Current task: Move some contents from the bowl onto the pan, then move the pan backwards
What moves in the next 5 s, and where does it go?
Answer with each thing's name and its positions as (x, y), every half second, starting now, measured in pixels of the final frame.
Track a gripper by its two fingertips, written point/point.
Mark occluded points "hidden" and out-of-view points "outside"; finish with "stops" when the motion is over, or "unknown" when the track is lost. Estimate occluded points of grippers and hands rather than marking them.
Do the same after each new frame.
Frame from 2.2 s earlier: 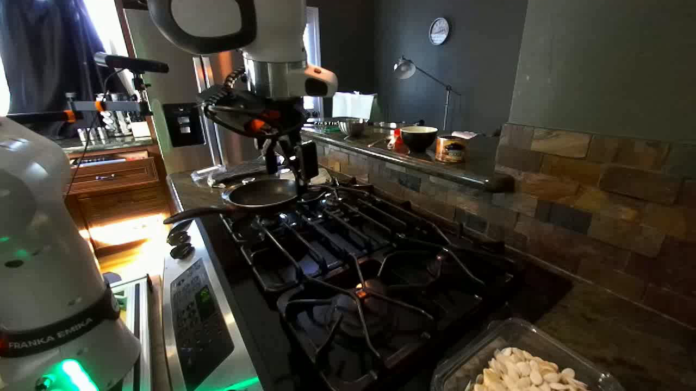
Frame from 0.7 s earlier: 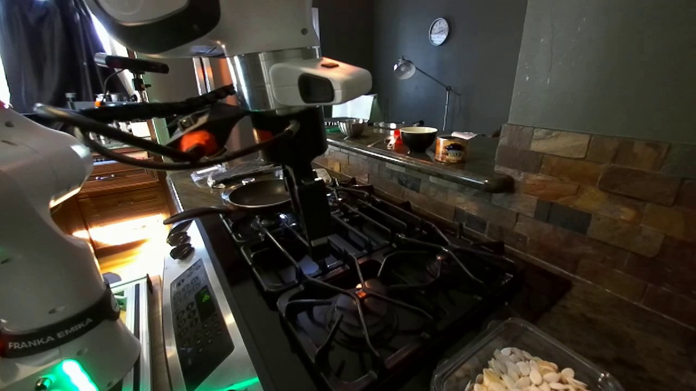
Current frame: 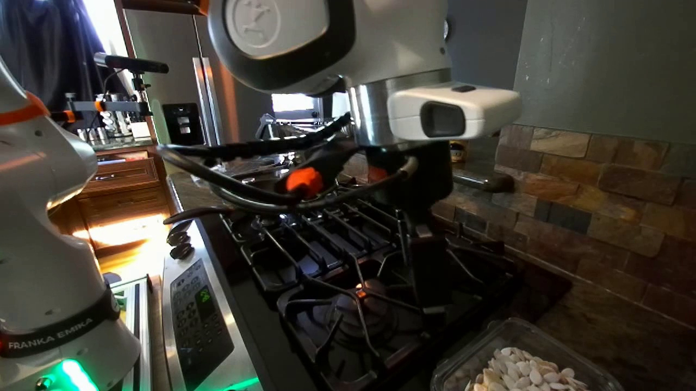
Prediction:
pinch of pale seeds: (520, 378) (520, 378) (520, 378) (520, 378) (520, 378) (520, 378) (520, 378) (519, 376) (511, 357) (498, 325) (440, 259)
gripper: (434, 324)/(418, 272) (501, 382)/(477, 311) outside/(520, 344) outside/(528, 354) outside/(517, 365) outside/(528, 390) outside outside (538, 389)/(533, 374) (511, 345)/(507, 331) (455, 261)/(450, 253)

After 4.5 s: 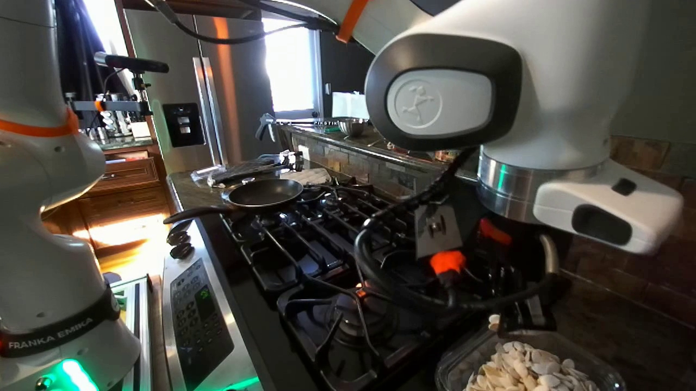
pinch of pale seeds: (497, 323) (436, 255) (374, 187) (332, 173) (319, 170) (312, 169) (302, 169) (295, 168) (284, 164) (277, 164) (271, 187)
gripper: (508, 340)/(503, 327) (450, 255)/(445, 247) (383, 192)/(378, 188) (334, 175)/(328, 173) (320, 172)/(315, 171) (320, 172)/(315, 171) (308, 178)/(302, 177) (301, 166)/(294, 166) (288, 157)/(282, 157) (278, 163)/(272, 163) (289, 166)/(271, 166)

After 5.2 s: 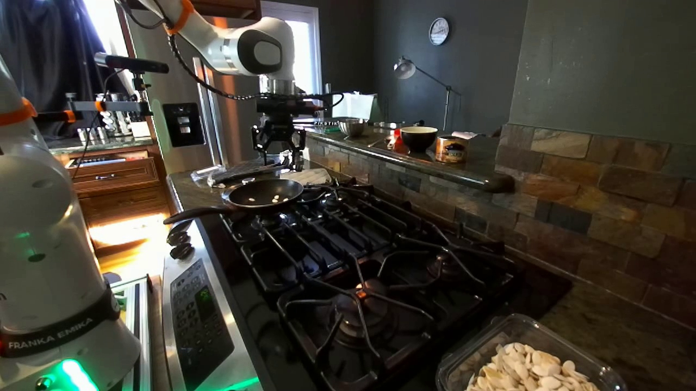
gripper: (293, 164)/(268, 165) (294, 162)/(263, 163) (301, 157)/(269, 158) (295, 132)/(260, 131) (281, 108)/(245, 105) (280, 107)/(243, 104) (304, 141)/(270, 139) (314, 165)/(283, 165) (314, 179)/(284, 181) (317, 187)/(300, 189) (312, 189)/(308, 190)

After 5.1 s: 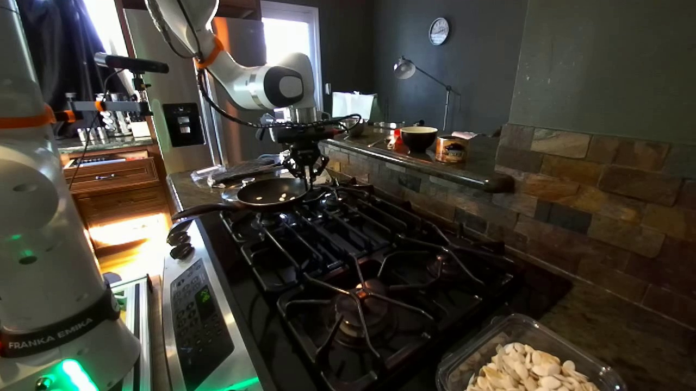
black frying pan: (264, 195) (276, 193) (289, 192) (301, 189) (311, 185) (313, 185) stops
pinch of pale seeds: (275, 198) (287, 194) (300, 194) (312, 191) (320, 188) (322, 188) stops
gripper: (312, 189)/(309, 189) (322, 184)/(319, 185) (333, 186)/(331, 186) (345, 184)/(342, 184) (353, 182)/(350, 182) (356, 182)/(354, 182) (358, 186)/(353, 186) (365, 184)/(347, 184) (355, 154)/(328, 152) (334, 136)/(312, 132) (334, 128)/(314, 126)

